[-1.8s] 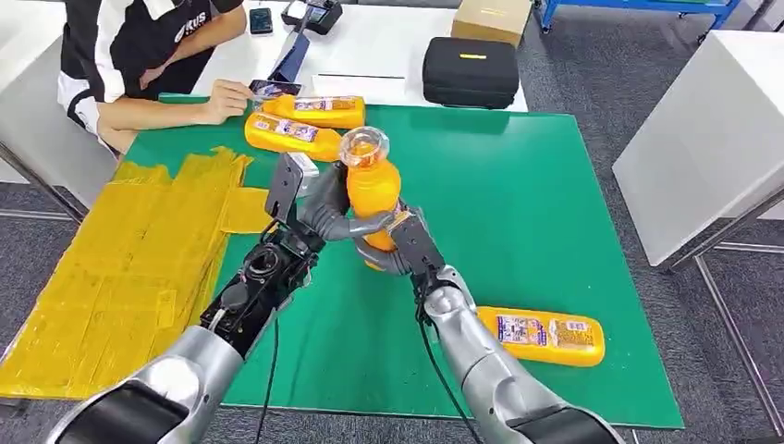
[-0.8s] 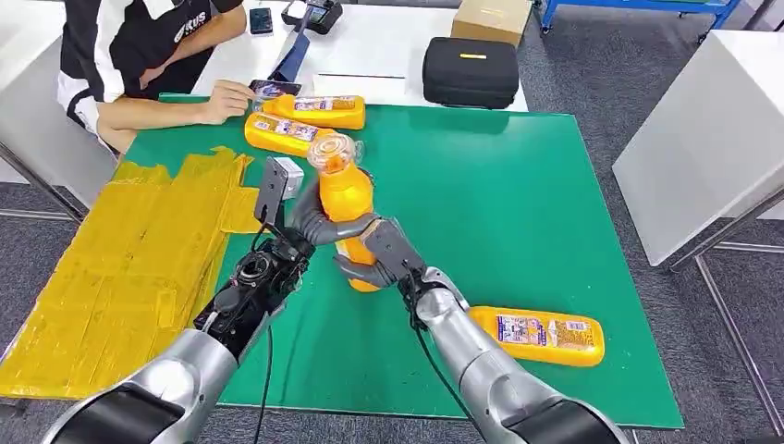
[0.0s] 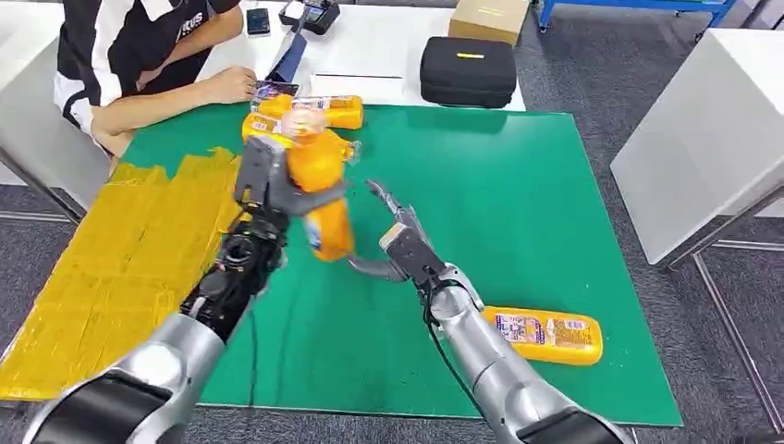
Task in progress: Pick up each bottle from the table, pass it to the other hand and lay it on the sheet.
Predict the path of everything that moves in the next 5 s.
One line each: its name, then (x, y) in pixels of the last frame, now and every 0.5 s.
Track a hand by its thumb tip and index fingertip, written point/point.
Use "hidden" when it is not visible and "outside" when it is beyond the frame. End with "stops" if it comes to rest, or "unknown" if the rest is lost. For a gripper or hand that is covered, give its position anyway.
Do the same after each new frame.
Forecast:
orange juice bottle: (320, 188) (297, 187) (210, 191) (168, 218) (179, 238) (233, 217) (276, 194) (315, 173) (314, 174) (312, 176) (303, 180)
orange juice bottle: (522, 335) (522, 335) (522, 335) (522, 335) (522, 335) (522, 335) (522, 335) (522, 335) (521, 331) (514, 323) (481, 296)
left robot hand: (347, 186)/(350, 148) (326, 180)/(314, 142) (257, 201)/(245, 150) (217, 231)/(209, 179) (223, 250)/(225, 206) (240, 247)/(240, 185) (260, 234)/(250, 177) (281, 220)/(260, 174) (288, 217)/(268, 171) (293, 216)/(273, 171) (290, 222)/(268, 177)
right robot hand: (349, 259)/(369, 180) (350, 257)/(373, 176) (397, 264)/(426, 195) (436, 271)/(458, 207) (445, 267)/(467, 205) (431, 288)/(452, 217) (454, 325)/(458, 252) (486, 366)/(469, 292) (524, 359)/(513, 287) (546, 348)/(541, 280) (508, 319)/(511, 262)
human hand on the left: (252, 78)/(255, 90) (250, 78)/(254, 90) (236, 50)/(243, 61) outside outside outside outside outside outside (209, 2)/(218, 9) (199, 1)/(209, 7)

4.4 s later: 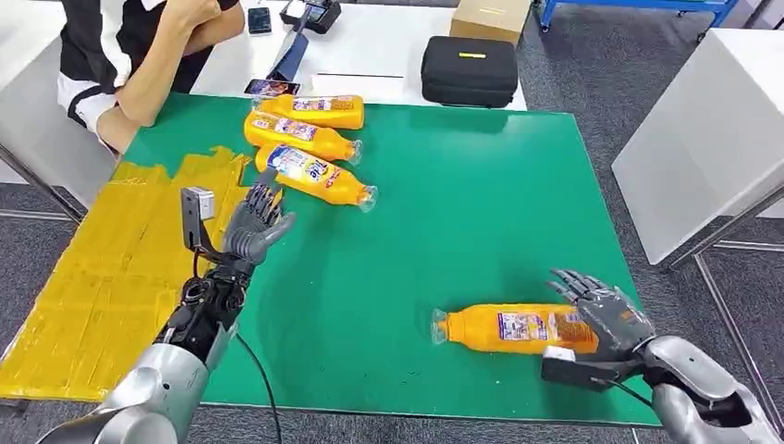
orange juice bottle: (314, 175) (305, 179) (298, 183) (302, 181) (303, 179) (306, 178) (309, 177) (308, 176) (308, 176) (309, 170) (312, 158)
orange juice bottle: (521, 329) (488, 301) (451, 278) (403, 269) (386, 256) (393, 220) (399, 184) (399, 182) (398, 181) (379, 190) (342, 212)
orange juice bottle: (300, 136) (291, 142) (285, 145) (288, 143) (290, 142) (292, 140) (295, 137) (295, 137) (295, 137) (296, 135) (300, 129)
left robot hand: (294, 215)/(274, 169) (291, 221)/(269, 176) (284, 230)/(260, 186) (267, 249)/(242, 208) (264, 256)/(239, 215) (289, 257)/(265, 210) (315, 258)/(290, 205) (346, 242)/(324, 184) (377, 227)/(357, 164) (380, 221)/(356, 163) (364, 226)/(331, 186)
right robot hand: (554, 353)/(548, 283) (516, 325)/(517, 266) (476, 299)/(481, 251) (435, 289)/(432, 249) (418, 284)/(418, 240) (415, 265)/(428, 219) (412, 247)/(437, 197) (399, 248)/(431, 204) (386, 250)/(425, 210) (368, 262)/(407, 221) (342, 284)/(376, 237)
human hand on the left: (211, 2)/(219, 10) (201, 1)/(210, 7) (194, 0)/(203, 5) outside outside outside outside outside (175, 2)/(183, 11) (232, 76)/(242, 94) (265, 119)/(280, 146)

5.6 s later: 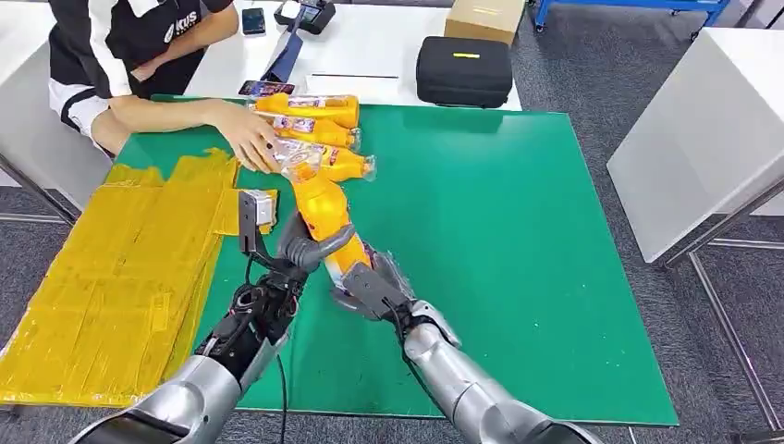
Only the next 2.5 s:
orange juice bottle: (328, 221) (330, 221) (267, 200) (225, 219) (208, 246) (217, 237)
left robot hand: (353, 228)/(318, 190) (358, 229)/(318, 191) (292, 204)/(255, 163) (258, 232)/(254, 183) (241, 258)/(244, 213) (245, 258)/(251, 202)
right robot hand: (333, 293)/(366, 245) (332, 293)/(366, 243) (359, 289)/(397, 221) (400, 285)/(451, 221) (427, 284)/(486, 220) (454, 281)/(524, 218)
human hand on the left: (272, 132)/(283, 162) (267, 88)/(278, 88) (265, 87)/(277, 90) (259, 64)/(268, 68) (249, 45)/(257, 53) (239, 70)/(250, 81)

